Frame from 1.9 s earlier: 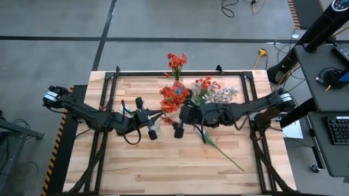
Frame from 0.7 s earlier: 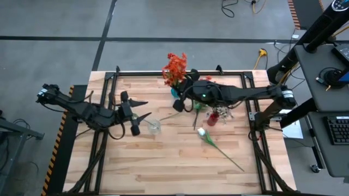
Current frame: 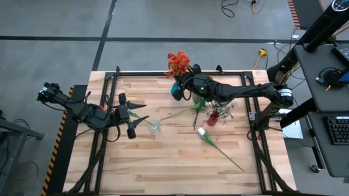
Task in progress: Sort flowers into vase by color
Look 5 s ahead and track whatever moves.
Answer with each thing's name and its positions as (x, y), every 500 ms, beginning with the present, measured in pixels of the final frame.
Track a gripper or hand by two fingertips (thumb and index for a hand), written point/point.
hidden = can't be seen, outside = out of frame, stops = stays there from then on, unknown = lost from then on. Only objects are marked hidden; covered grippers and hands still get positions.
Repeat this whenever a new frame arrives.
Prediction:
orange flower bunch: (178, 69) (179, 66) (179, 65) (177, 66) (175, 68) (175, 69) (174, 72) (173, 75) (172, 77) stops
hand on the right: outside outside outside outside outside (31, 41)/(39, 47) (66, 14)/(71, 22) outside outside outside outside
robot's left gripper: (146, 106)/(149, 116) (147, 107)/(149, 116) (147, 106)/(149, 116) (147, 106)/(149, 116) (147, 107)/(149, 116) (147, 107)/(149, 116) (147, 107)/(149, 116) (147, 106)/(149, 116) (149, 108)/(152, 118) (159, 115)/(161, 125) (171, 118)/(173, 128)
robot's right gripper: (173, 74)/(174, 74) (174, 72)/(174, 72) (175, 71)/(175, 71) (173, 73)/(173, 72) (173, 74)/(174, 73) (173, 74)/(176, 71) (174, 75)/(180, 70) (173, 78)/(181, 69) (176, 78)/(183, 69) (186, 92)/(191, 81) (203, 111)/(205, 98)

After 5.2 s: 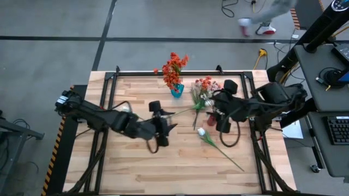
robot's left gripper: (175, 114)/(177, 123) (182, 120)/(183, 128) (183, 115)/(184, 122) (185, 112)/(185, 119) (183, 109)/(184, 114) (182, 110)/(183, 115) (182, 111)/(182, 113) (183, 112)/(183, 112) (184, 111)/(184, 111) (183, 110)/(183, 113) (183, 112)/(183, 116)
robot's right gripper: (207, 112)/(209, 100) (215, 113)/(217, 101) (215, 109)/(218, 97) (223, 98)/(227, 86) (222, 99)/(226, 88) stops

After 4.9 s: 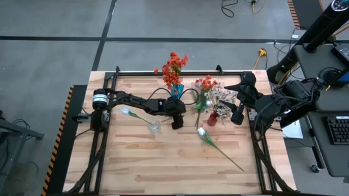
white tulip: (192, 109) (192, 109) (192, 109) (192, 109) (192, 109) (192, 109) (192, 110) (192, 109) (191, 107) (187, 104) (186, 101)
hand on the right: outside outside outside outside outside outside outside outside (229, 23)/(232, 25) (182, 38)/(185, 41) (132, 44)/(135, 47)
robot's left gripper: (182, 111)/(183, 116) (183, 112)/(183, 117) (184, 112)/(184, 115) (184, 111)/(184, 115) (182, 112)/(183, 115) (180, 112)/(181, 115) (180, 113)/(180, 113) (182, 112)/(182, 112) (179, 108)/(179, 108) (175, 106)/(175, 106) (174, 103)/(174, 103)

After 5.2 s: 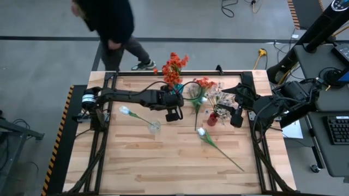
white tulip: (187, 100) (184, 99) (182, 100) (181, 102) (182, 103) (185, 106) (187, 108) (191, 112) (197, 117) stops
hand on the right: (109, 47)/(113, 49) (73, 65)/(78, 67) (58, 80)/(63, 81) (45, 103)/(51, 103) (47, 135)/(54, 135) (48, 149)/(55, 149) outside outside outside outside outside
robot's left gripper: (175, 102)/(175, 102) (172, 100)/(172, 100) (169, 99)/(169, 99) (165, 102)/(165, 102) (160, 97)/(160, 97) (158, 108)/(158, 108) (162, 111)/(162, 111) (166, 108)/(166, 108) (173, 111)/(173, 111) stops
robot's right gripper: (218, 104)/(221, 92) (218, 104)/(221, 92) (218, 105)/(221, 93) (218, 105)/(221, 93) (218, 106)/(221, 94) (216, 106)/(219, 94) (215, 110)/(218, 98) (197, 118)/(200, 105) (186, 124)/(189, 111) (182, 117)/(184, 111) (183, 114)/(183, 114)

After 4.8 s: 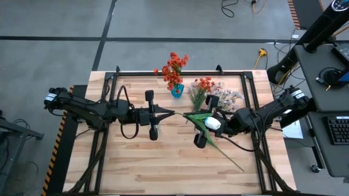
white tulip: (200, 120) (197, 115) (195, 109) (183, 108) (170, 106) (161, 105) (157, 106) (154, 108) (151, 111) (150, 113) (149, 115)
robot's left gripper: (175, 113)/(175, 113) (174, 108)/(175, 113) (162, 114)/(162, 125) (143, 121)/(144, 131) (136, 127)/(138, 135) (125, 124)/(128, 131) stops
robot's right gripper: (183, 114)/(183, 114) (183, 114)/(184, 113) (184, 106)/(184, 105) (170, 107)/(170, 106) (159, 114)/(159, 114) (157, 104)/(157, 104) (154, 107)/(154, 106) (150, 111)/(150, 110) (149, 113)/(149, 113) (148, 115)/(148, 115) (146, 117)/(147, 115)

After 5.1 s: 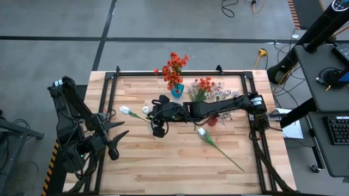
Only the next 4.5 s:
robot's left gripper: (125, 123)/(128, 130) (125, 123)/(128, 130) (125, 123)/(128, 130) (125, 123)/(128, 130) (128, 126)/(131, 133) (153, 133)/(155, 141) (167, 134)/(168, 143) (176, 140)/(178, 148) (187, 130)/(189, 138) (193, 125)/(195, 132)
robot's right gripper: (146, 117)/(147, 115) (147, 118)/(148, 111) (146, 118)/(148, 107) (155, 117)/(157, 105) (174, 123)/(175, 110) (195, 125)/(196, 111) (211, 135)/(212, 120) (222, 144)/(223, 129) (229, 146)/(228, 130) (231, 143)/(231, 128)

